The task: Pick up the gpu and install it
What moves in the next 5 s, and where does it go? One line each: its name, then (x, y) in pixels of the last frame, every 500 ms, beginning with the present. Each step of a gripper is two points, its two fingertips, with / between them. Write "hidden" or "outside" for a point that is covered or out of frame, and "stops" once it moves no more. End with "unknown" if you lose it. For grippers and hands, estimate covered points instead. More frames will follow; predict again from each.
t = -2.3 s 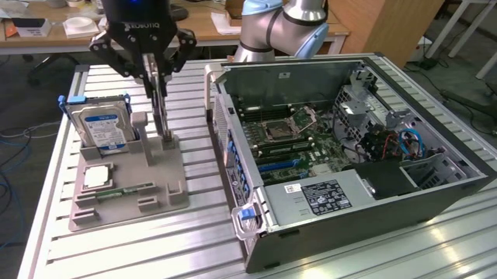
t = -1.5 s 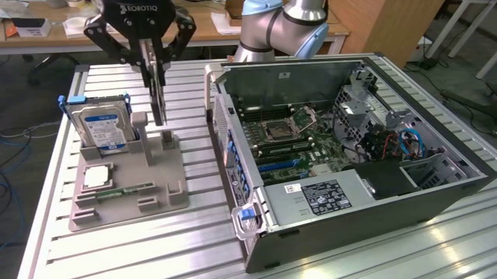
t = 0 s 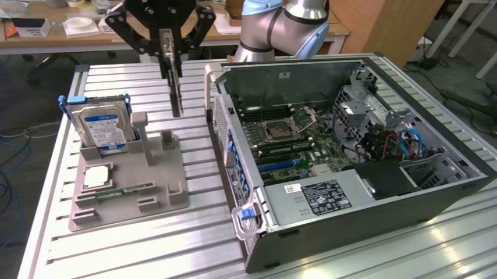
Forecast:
graphics card: (172, 78) (185, 76) (199, 75) (213, 74) (226, 74) (239, 74) (253, 76) (266, 75) (278, 74) (289, 74) (299, 74)
gripper: (178, 77)/(167, 78) (190, 76)/(179, 77) (202, 76)/(191, 77) (215, 75)/(205, 76) (228, 74)/(217, 75) (241, 75)/(231, 76) (254, 76)/(245, 77) (267, 75)/(258, 76) (279, 74)/(270, 75) (291, 74)/(282, 74) (302, 73)/(294, 74)

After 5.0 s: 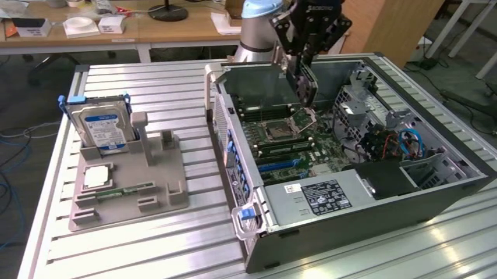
graphics card: (299, 74) (308, 74) (317, 73) (326, 72) stops
gripper: (302, 73)/(294, 74) (313, 73)/(305, 74) (324, 73)/(316, 74) (334, 73)/(326, 74) (335, 73)/(327, 74) (334, 73)/(327, 74) stops

